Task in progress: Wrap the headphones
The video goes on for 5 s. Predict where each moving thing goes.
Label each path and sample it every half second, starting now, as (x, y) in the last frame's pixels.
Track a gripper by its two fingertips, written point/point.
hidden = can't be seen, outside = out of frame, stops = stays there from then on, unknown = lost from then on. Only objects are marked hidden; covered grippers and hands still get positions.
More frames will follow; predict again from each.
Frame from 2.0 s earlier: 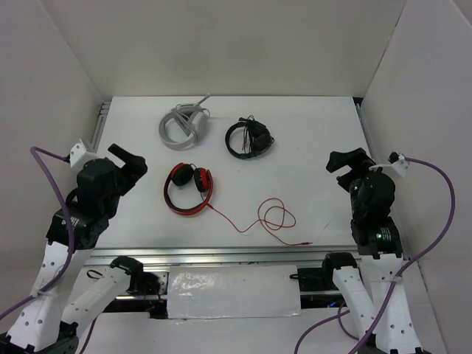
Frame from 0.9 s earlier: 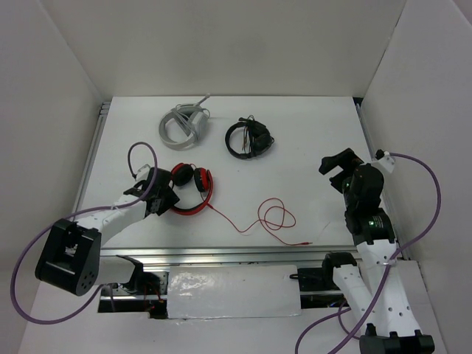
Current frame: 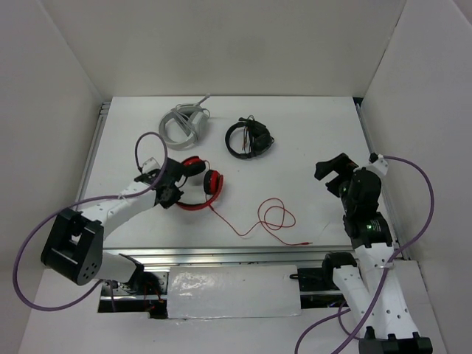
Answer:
red and black wired headphones: (198, 183) (185, 102) (173, 44) (168, 44) (148, 44) (161, 62) (197, 125) (221, 150) (230, 177) (248, 230) (236, 226)
robot's left gripper: (174, 199)/(174, 199) (157, 121)/(157, 121) (137, 61)/(137, 61) (132, 60)/(132, 60) (108, 59)/(108, 59) (114, 76)/(114, 76) (164, 129)/(164, 129) (190, 141)/(190, 141) (208, 164)/(208, 164) (232, 202)/(232, 202) (217, 198)/(217, 198)
robot's right gripper: (319, 163)/(338, 178) (288, 172)/(310, 175) (243, 192)/(263, 179) (212, 177)/(231, 163) (204, 193)/(216, 184) (216, 205)/(216, 205) (239, 165)/(239, 165) (250, 132)/(250, 132) (268, 107)/(268, 107) (270, 84)/(270, 84) (300, 101)/(300, 101)

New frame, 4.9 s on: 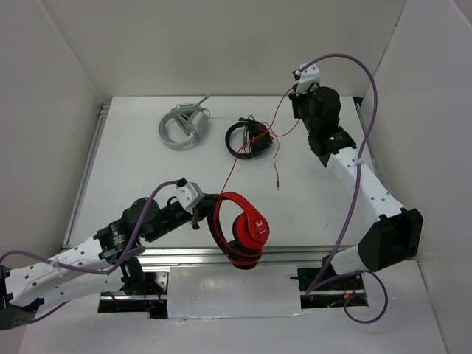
red and black wired headphones: (238, 229) (231, 218) (217, 191) (192, 140) (177, 110) (210, 152) (237, 190) (236, 195) (237, 187) (236, 145) (215, 130)
robot's left gripper: (221, 198)/(221, 198) (210, 192)/(210, 192) (195, 167)/(195, 167) (165, 124)/(165, 124) (143, 126)/(143, 126) (181, 148)/(181, 148) (214, 182)/(214, 182) (209, 181)/(209, 181) (211, 165)/(211, 165) (201, 127)/(201, 127) (177, 119)/(177, 119)
robot's right gripper: (296, 94)/(296, 94) (311, 120)/(311, 120) (292, 151)/(292, 151) (252, 187)/(252, 187) (255, 192)/(255, 192) (246, 158)/(246, 158) (243, 138)/(243, 138) (252, 138)/(252, 138) (231, 159)/(233, 157) (203, 182)/(205, 179) (201, 205)/(201, 205)

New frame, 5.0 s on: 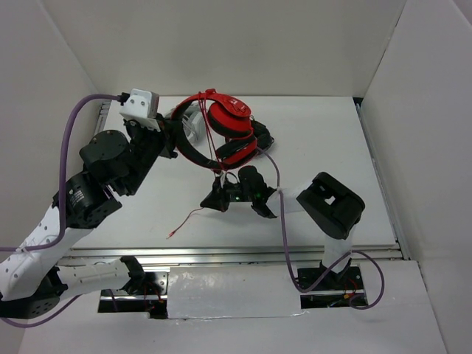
red and black wired headphones: (215, 130) (187, 96) (173, 113) (197, 140) (228, 180) (237, 190) (240, 197) (244, 183) (244, 171) (226, 144) (205, 133)
robot's left gripper: (178, 119)/(178, 119) (152, 103)/(152, 103) (138, 121)/(138, 121) (155, 132)/(155, 132) (202, 175)/(202, 175) (221, 181)/(221, 181) (213, 178)/(213, 178) (219, 156)/(219, 156) (217, 149)/(217, 149) (198, 136)/(198, 136) (169, 134)/(169, 134)
robot's right gripper: (201, 204)/(201, 204) (217, 210)/(217, 210) (242, 188)/(242, 188) (250, 179)/(250, 179) (254, 147)/(254, 147) (251, 144)/(251, 144) (245, 150)/(246, 149) (232, 159)/(236, 152) (219, 173)/(223, 167) (224, 182)/(224, 182) (223, 185)/(223, 185)

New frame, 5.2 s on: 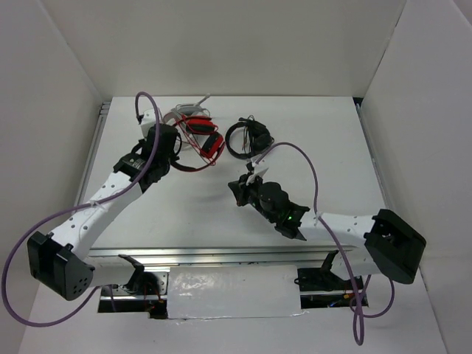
red and black wired headphones: (198, 143) (206, 142) (220, 149) (234, 165) (237, 175) (241, 197) (244, 202) (229, 188) (219, 163) (214, 152) (218, 158)
robot's left gripper: (165, 150)/(165, 150) (170, 142)/(170, 142) (191, 138)/(191, 138) (206, 149)/(206, 149) (206, 154)/(206, 154) (216, 182)/(216, 182) (219, 186)/(219, 186) (198, 176)/(198, 176) (184, 160)/(184, 160) (178, 152)/(178, 152) (183, 161)/(183, 161)
robot's right gripper: (229, 183)/(229, 183) (233, 182)/(247, 174) (242, 189)/(261, 173) (221, 173)/(236, 153) (232, 142)/(232, 142) (258, 72)/(258, 72) (268, 74)/(268, 74) (252, 143)/(252, 143) (234, 188)/(234, 188) (236, 196)/(236, 196) (225, 194)/(225, 194)

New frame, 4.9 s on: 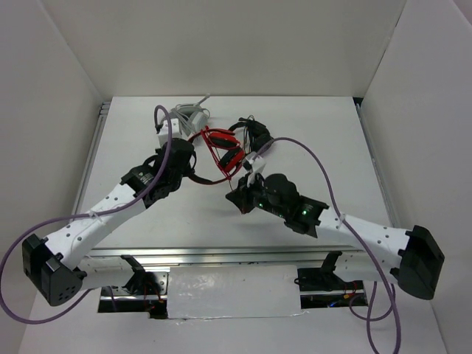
red and black wired headphones: (216, 156) (223, 164) (234, 177) (233, 184) (234, 181) (238, 184) (237, 187) (234, 180) (223, 174) (213, 165) (209, 162)
robot's left gripper: (183, 159)/(183, 159) (191, 168)/(191, 168) (207, 182)/(207, 182) (213, 192)/(213, 192) (211, 188)/(211, 188) (215, 190)/(215, 190) (213, 192)/(213, 192) (210, 185)/(210, 185) (198, 183)/(198, 183) (189, 174)/(189, 174) (181, 172)/(192, 168)
robot's right gripper: (227, 195)/(227, 195) (226, 194)/(226, 194) (234, 198)/(235, 198) (238, 203)/(240, 204) (226, 194)/(237, 197) (219, 180)/(235, 183) (217, 174)/(232, 176) (211, 166)/(227, 167) (207, 159)/(223, 160) (205, 125)/(226, 124) (240, 138)/(261, 138)

